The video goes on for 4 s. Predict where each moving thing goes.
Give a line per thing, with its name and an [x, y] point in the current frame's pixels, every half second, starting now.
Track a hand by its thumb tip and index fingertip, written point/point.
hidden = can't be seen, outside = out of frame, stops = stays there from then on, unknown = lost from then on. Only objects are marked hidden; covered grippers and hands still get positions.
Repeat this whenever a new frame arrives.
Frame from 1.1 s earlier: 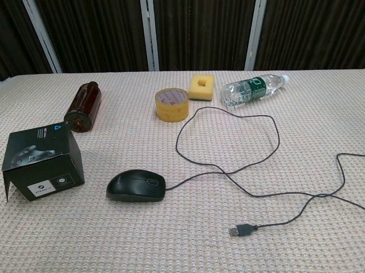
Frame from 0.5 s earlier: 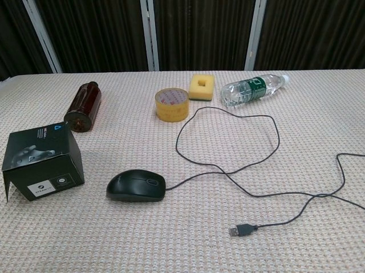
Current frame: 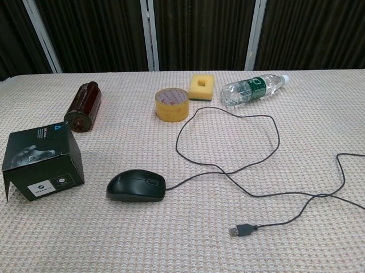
USB plug of the mouse cable: [243, 230] [243, 230] [243, 230] [243, 230] [243, 230] [243, 230] [241, 232] [238, 219] [237, 197]
right robot hand: outside outside [339, 180]/[313, 147] [289, 220]/[266, 192] [257, 230]/[244, 209] [251, 235]/[244, 219] [248, 236]/[243, 222] [243, 225]/[241, 212] [242, 203]/[240, 190]

